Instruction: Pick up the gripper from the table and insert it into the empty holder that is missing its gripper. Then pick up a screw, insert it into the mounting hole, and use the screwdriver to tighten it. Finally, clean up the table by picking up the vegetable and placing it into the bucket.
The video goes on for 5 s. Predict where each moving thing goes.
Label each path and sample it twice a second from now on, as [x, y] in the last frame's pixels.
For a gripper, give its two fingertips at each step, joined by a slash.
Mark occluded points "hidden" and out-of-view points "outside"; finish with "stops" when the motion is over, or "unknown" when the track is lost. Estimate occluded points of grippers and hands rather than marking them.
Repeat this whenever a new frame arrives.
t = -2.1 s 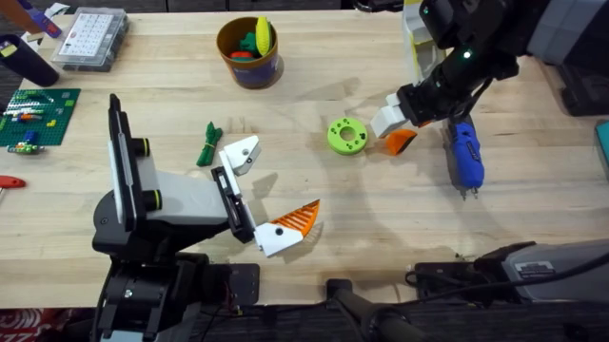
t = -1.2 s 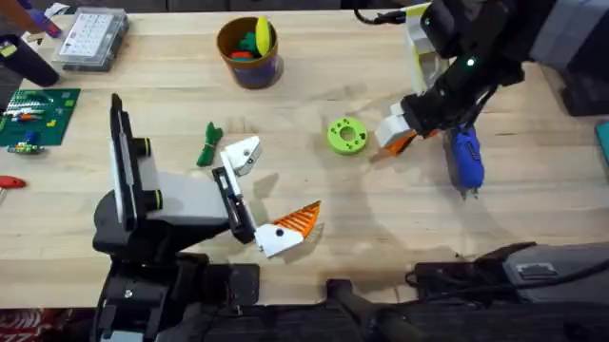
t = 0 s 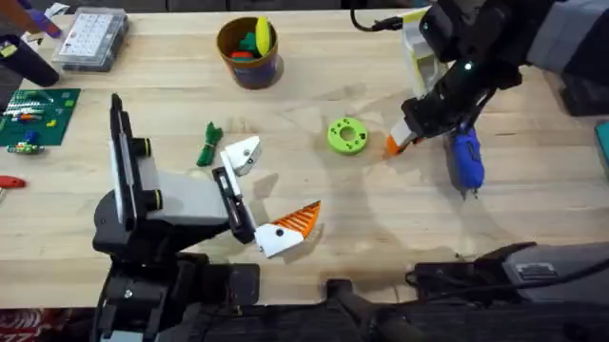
orange ribbed gripper finger: [398, 143] [396, 142] [388, 102] [374, 63] [340, 24] [337, 18] [335, 57] [329, 78] [320, 98] [310, 131] [300, 158]
robot's right gripper: [403, 144]/[411, 141] [407, 141]/[407, 141] [407, 130]/[407, 130] [395, 64]/[395, 64] [365, 24]/[365, 24] [359, 3]/[359, 3] [357, 69]/[357, 69] [346, 89]/[346, 89] [341, 89]/[341, 89] [327, 134]/[327, 134] [318, 163]/[318, 163]

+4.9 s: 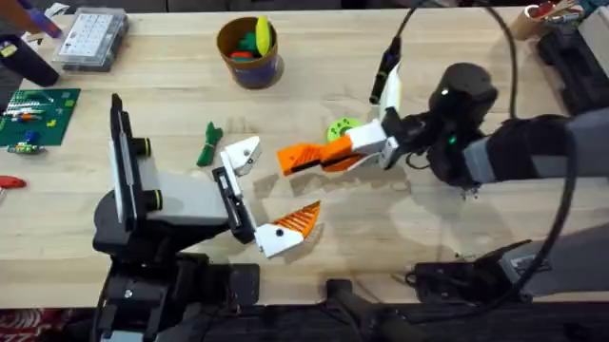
orange ribbed gripper finger: [302, 158] [295, 160] [290, 160] [283, 163] [279, 161] [278, 161] [278, 161] [276, 160] [273, 160] [268, 159] [258, 154]
robot's right gripper: [322, 158]/[322, 158] [317, 161]/[317, 161] [313, 160]/[313, 160] [305, 163]/[305, 163] [300, 161]/[300, 161] [300, 161]/[300, 161] [300, 161]/[300, 161] [297, 164]/[297, 164] [294, 161]/[294, 161] [290, 161]/[290, 161] [278, 156]/[278, 156]

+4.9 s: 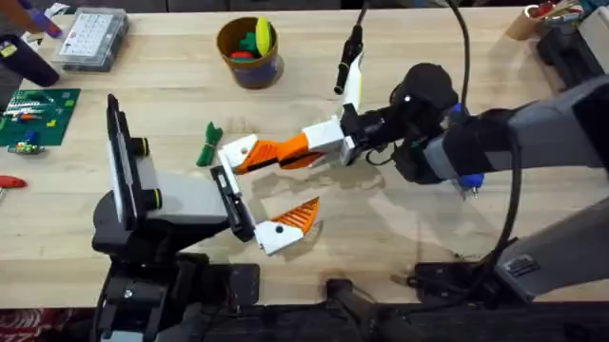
robot's right gripper: [279, 156]/[279, 156] [276, 153]/[276, 153] [276, 150]/[276, 150] [276, 150]/[276, 150] [275, 150]/[275, 150] [275, 150]/[275, 150] [275, 149]/[275, 149] [274, 148]/[274, 148] [274, 148]/[274, 148] [269, 131]/[275, 154] [268, 127]/[274, 151]

